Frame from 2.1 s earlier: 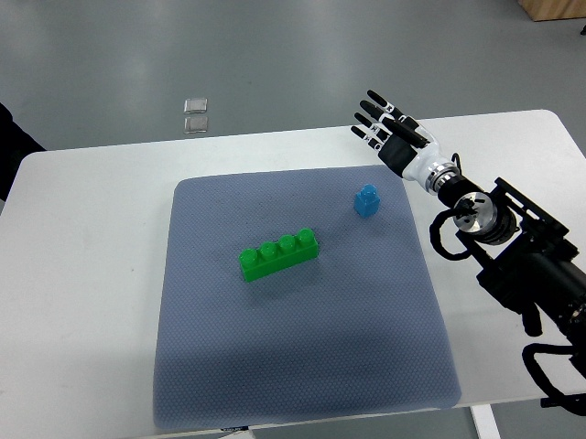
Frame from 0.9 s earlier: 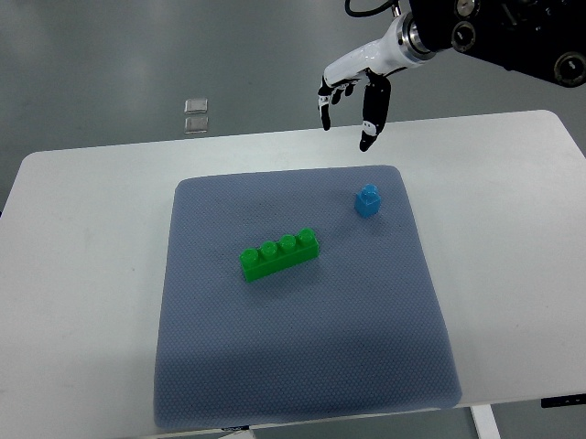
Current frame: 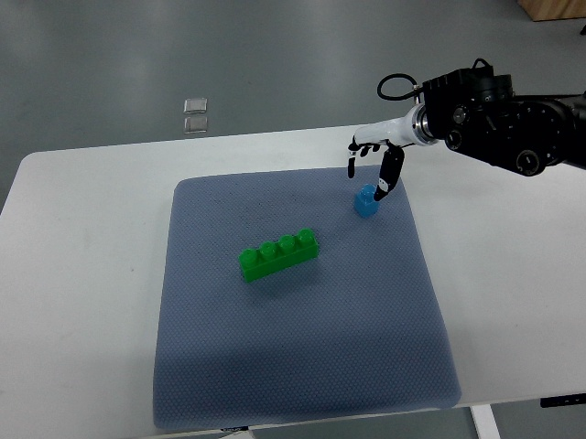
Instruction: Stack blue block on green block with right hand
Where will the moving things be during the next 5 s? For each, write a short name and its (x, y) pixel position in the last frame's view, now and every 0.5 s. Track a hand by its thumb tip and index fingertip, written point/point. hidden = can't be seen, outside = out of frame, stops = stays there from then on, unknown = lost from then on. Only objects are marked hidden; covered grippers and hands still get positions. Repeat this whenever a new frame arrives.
small blue block: (367, 201) (365, 201) (365, 201) (366, 202) (362, 196) (339, 164) (298, 180) (278, 199) (277, 209) (283, 224) (287, 225)
right robot hand: (376, 198)/(351, 176) (368, 207)/(346, 189) (369, 208)/(349, 193) (370, 209)/(352, 196) (362, 203)/(347, 192) (340, 170)/(322, 162) (301, 185)/(279, 178) (280, 205)/(259, 196) (277, 215)/(259, 204) (283, 230)/(265, 219) (287, 230)/(271, 219)

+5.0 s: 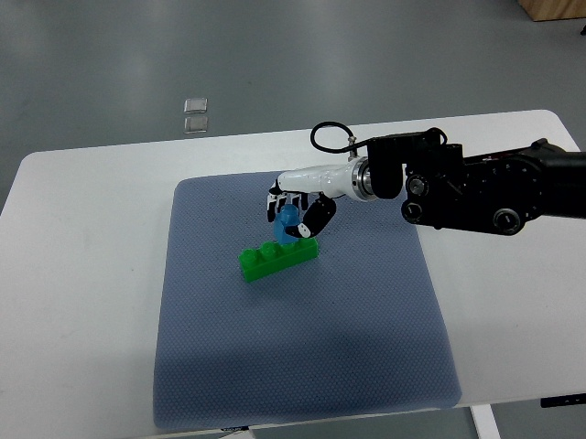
small blue block: (287, 225) (292, 231) (294, 234) (293, 235) (292, 236) (292, 237) (293, 239) (294, 241) (291, 232) (286, 236) (286, 236)
right robot hand: (287, 230)/(271, 219) (293, 236)/(276, 226) (295, 240)/(278, 230) (294, 244)/(276, 234) (292, 247)/(275, 236) (293, 249)/(275, 239) (294, 252)/(276, 241) (295, 255)/(276, 243) (297, 252)/(273, 234) (301, 230)/(275, 197) (299, 161)/(285, 121)

